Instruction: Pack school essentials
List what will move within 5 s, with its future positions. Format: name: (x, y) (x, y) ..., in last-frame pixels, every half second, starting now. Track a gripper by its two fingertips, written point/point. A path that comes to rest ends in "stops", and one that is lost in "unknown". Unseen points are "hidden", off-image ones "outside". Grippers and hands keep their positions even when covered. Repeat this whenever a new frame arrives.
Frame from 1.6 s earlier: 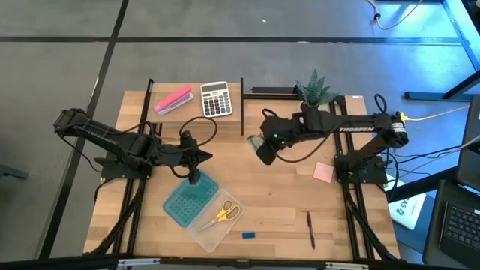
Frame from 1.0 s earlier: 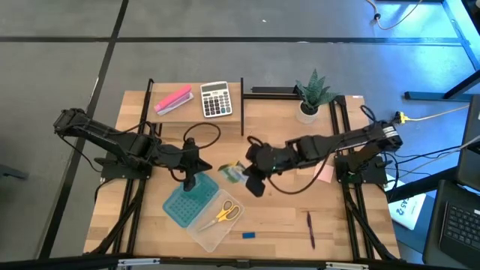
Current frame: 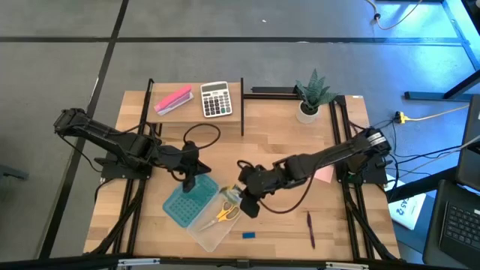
green and white packet: (234, 195) (233, 200) (232, 203) (231, 204) (232, 204) (233, 203) (234, 203) (234, 202) (234, 201) (233, 204) (232, 206)
robot's left gripper: (211, 171)/(211, 171) (208, 180)/(208, 180) (210, 183)/(210, 184) (210, 181)/(209, 187) (210, 178)/(210, 185) (210, 179)/(209, 185) (212, 186)/(210, 193) stops
robot's right gripper: (240, 197)/(240, 197) (237, 206)/(237, 206) (237, 204)/(237, 204) (237, 204)/(237, 204) (237, 204)/(237, 204) (240, 203)/(241, 203) (241, 203)/(241, 203) (241, 203)/(241, 202) (237, 205)/(238, 204) (235, 201)/(235, 200) (239, 188)/(240, 187)

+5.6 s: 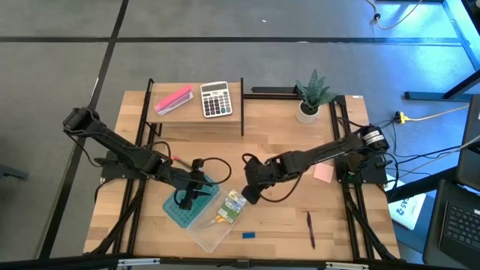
green and white packet: (232, 206) (232, 206) (230, 210) (227, 214) (227, 216) stops
robot's left gripper: (212, 187)/(210, 194) (212, 187)/(210, 194) (212, 187)/(210, 194) (212, 187)/(210, 194) (211, 189)/(209, 196) (207, 198)/(205, 205) stops
robot's right gripper: (249, 186)/(250, 184) (245, 192)/(245, 191) (240, 200)/(241, 199) (238, 198)/(238, 197) (243, 198)/(243, 197) (242, 197)/(242, 196) (237, 196)/(237, 195) (235, 199)/(235, 197) (233, 201)/(233, 200) (234, 198)/(235, 196) (231, 202)/(232, 201)

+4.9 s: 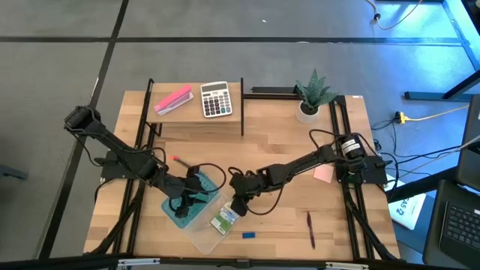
robot's left gripper: (208, 195)/(206, 202) (207, 195)/(205, 202) (206, 194)/(205, 201) (206, 189)/(206, 196) (199, 175)/(200, 181) (198, 175)/(200, 181) (198, 175)/(200, 181) (190, 192)/(191, 198) (180, 206)/(182, 212) stops
robot's right gripper: (233, 199)/(234, 198) (233, 202)/(234, 201) (244, 191)/(244, 190) (274, 177)/(275, 175) (298, 176)/(299, 174) (315, 200)/(316, 200) (295, 221)/(295, 221) (244, 193)/(245, 192) (223, 199)/(223, 198) stops

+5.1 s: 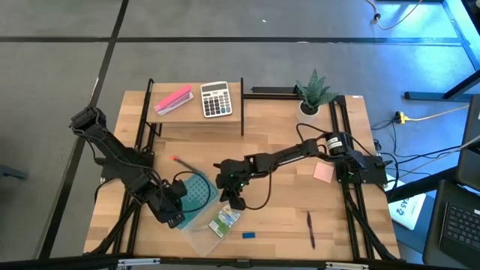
clear pencil box with teal lid: (201, 212) (203, 211) (205, 209) (211, 199) (216, 193) (218, 191) (218, 190) (224, 187) (230, 183) (236, 179) (240, 175)
green and white packet: (224, 221) (226, 220) (227, 219) (232, 213) (237, 209) (239, 207) (239, 206) (243, 202) (247, 198) (252, 194) (256, 191)
yellow-handled scissors: (220, 221) (221, 220) (222, 218) (227, 211) (230, 206) (231, 205) (232, 205) (235, 201) (239, 198) (243, 194) (245, 191)
robot's right gripper: (221, 201)/(220, 200) (223, 198)/(223, 198) (226, 197)/(226, 197) (236, 189)/(236, 189) (245, 188)/(245, 188) (240, 188)/(240, 187) (228, 193)/(228, 192) (233, 195)/(233, 194) (248, 188)/(248, 187) (254, 180)/(254, 179) (261, 177)/(261, 176)

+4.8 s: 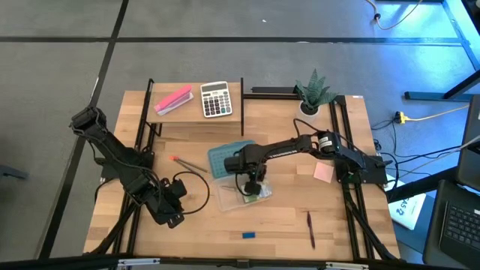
robot's left gripper: (181, 205)/(183, 210) (181, 205)/(183, 210) (185, 200)/(188, 206) (193, 190)/(196, 196) (195, 187)/(197, 193) (194, 190)/(195, 196) (194, 194)/(192, 201) (198, 198)/(196, 205) stops
robot's right gripper: (261, 178)/(261, 177) (260, 173)/(261, 172) (280, 161)/(280, 160) (296, 165)/(297, 164) (270, 199)/(270, 199) (264, 215)/(262, 206) (251, 232)/(249, 223) (249, 242)/(246, 234) stops

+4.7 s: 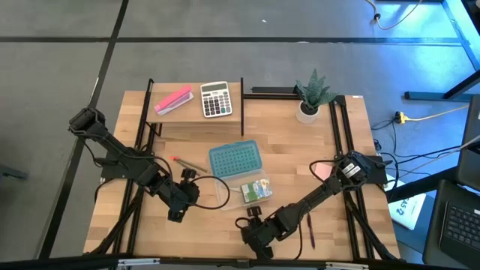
robot's left gripper: (199, 197)/(197, 204) (199, 197)/(197, 204) (199, 197)/(197, 204) (199, 197)/(197, 204) (199, 197)/(197, 204) (199, 197)/(197, 204) (199, 197)/(197, 204) (199, 197)/(197, 204) (199, 196)/(197, 203) (202, 190)/(201, 198) (202, 177)/(203, 184)
robot's right gripper: (249, 240)/(247, 231) (249, 240)/(247, 232) (249, 238)/(248, 233) (248, 236)/(247, 232) (247, 237)/(247, 232) (245, 232)/(245, 228) (245, 233)/(245, 228) (241, 225)/(241, 221) (243, 200)/(243, 196) (248, 183)/(248, 179) (251, 179)/(250, 175)

